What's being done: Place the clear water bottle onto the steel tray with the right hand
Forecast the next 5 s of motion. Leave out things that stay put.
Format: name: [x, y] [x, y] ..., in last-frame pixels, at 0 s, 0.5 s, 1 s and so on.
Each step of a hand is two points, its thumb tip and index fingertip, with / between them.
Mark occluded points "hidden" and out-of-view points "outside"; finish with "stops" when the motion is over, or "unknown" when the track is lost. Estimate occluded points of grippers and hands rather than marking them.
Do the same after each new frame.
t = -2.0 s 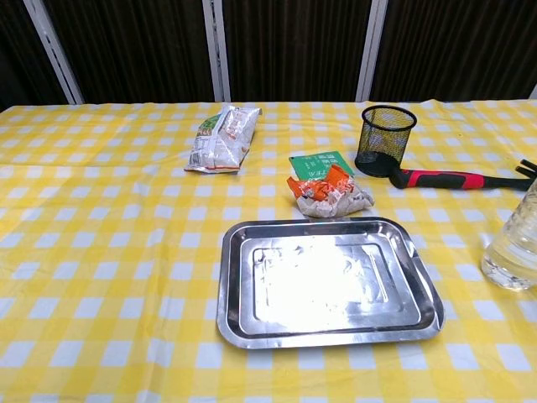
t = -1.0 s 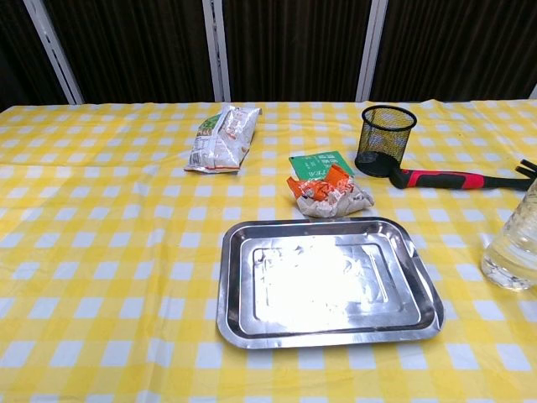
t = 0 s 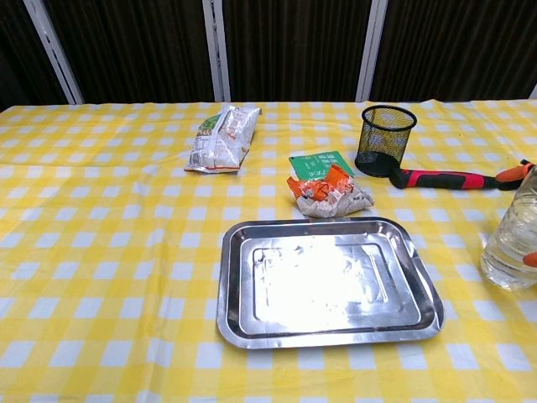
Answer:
clear water bottle: [532, 223] [534, 227] [527, 212] [504, 190] [464, 181] [455, 153] [479, 105] [469, 132] [482, 122] [512, 55] [519, 70]
right robot hand: [524, 260]/[498, 177] [512, 251]/[498, 214] [495, 234]/[488, 209] [462, 220]/[458, 197] [415, 219]/[413, 196] [404, 190]/[403, 170] [430, 136]/[427, 120] [416, 163]/[415, 147] [431, 152]/[428, 137] [470, 73]/[463, 61] [477, 91]/[467, 81]

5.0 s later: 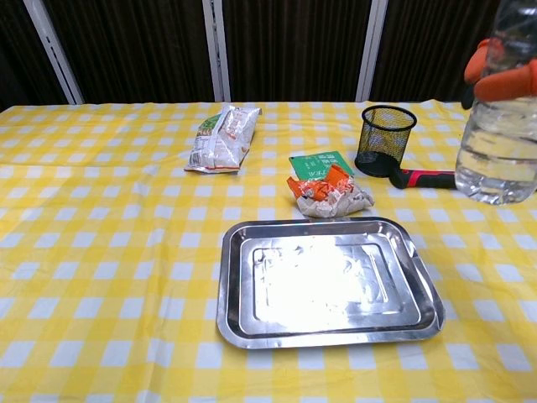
clear water bottle: [519, 70] [472, 160] [421, 140] [363, 149] [464, 158] [487, 180] [369, 155] [487, 145] [531, 179] [426, 169] [349, 182]
right robot hand: [477, 91]/[467, 81] [420, 191]/[416, 176] [362, 171]/[360, 151] [301, 188]/[305, 164] [428, 164]/[426, 146] [472, 170]/[467, 150] [313, 203]/[316, 179] [430, 178]/[433, 160] [504, 183]/[501, 165] [376, 203]/[380, 182] [300, 218]/[310, 195]

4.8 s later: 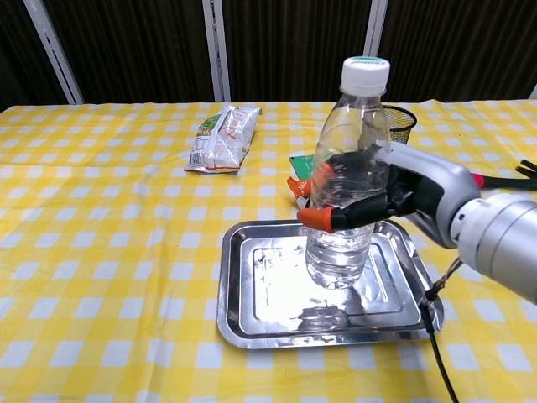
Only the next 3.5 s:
clear water bottle: [348, 178] [349, 188] [355, 205] [355, 222] [357, 228] stops
right robot hand: [299, 216]/[310, 191] [301, 222]/[310, 200] [311, 232]/[317, 211] [312, 257]/[311, 204] [324, 263]/[318, 183] [413, 275]/[384, 183] [520, 289]/[500, 188] outside

